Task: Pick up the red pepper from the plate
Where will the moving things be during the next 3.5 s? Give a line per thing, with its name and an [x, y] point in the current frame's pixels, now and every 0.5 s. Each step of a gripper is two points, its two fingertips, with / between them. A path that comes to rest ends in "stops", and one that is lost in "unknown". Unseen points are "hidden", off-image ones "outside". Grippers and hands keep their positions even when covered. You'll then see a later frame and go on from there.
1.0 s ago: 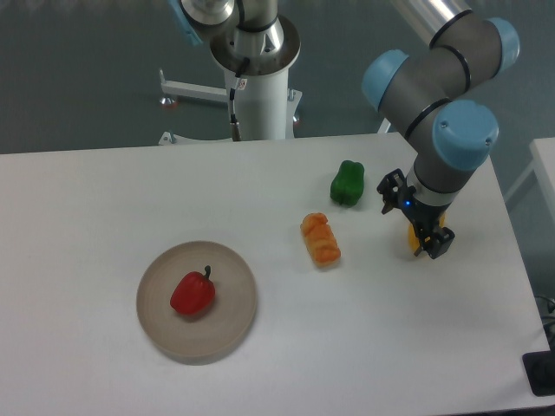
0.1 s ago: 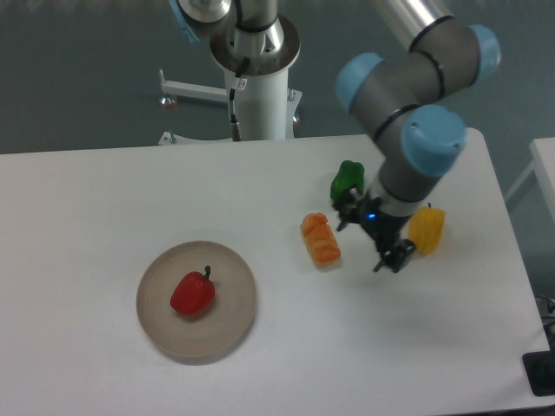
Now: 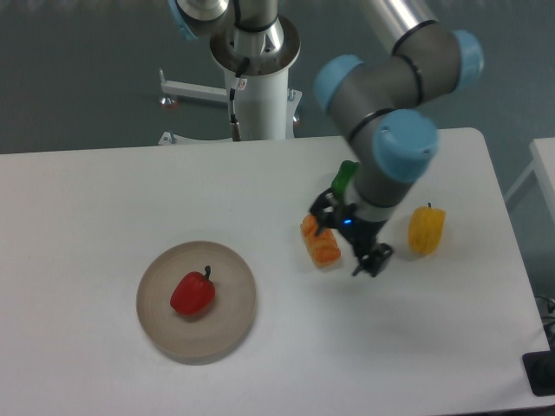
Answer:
red pepper: [193, 294] [193, 294] [193, 294] [193, 294] [190, 294] [208, 287] [280, 268] [343, 250]
gripper: [363, 268]/[327, 233] [251, 281]/[213, 249] [220, 300]/[182, 272] [213, 304]/[177, 276] [211, 305]/[174, 279] [195, 289]/[194, 288] [278, 269]/[277, 269] [367, 245]/[366, 244]

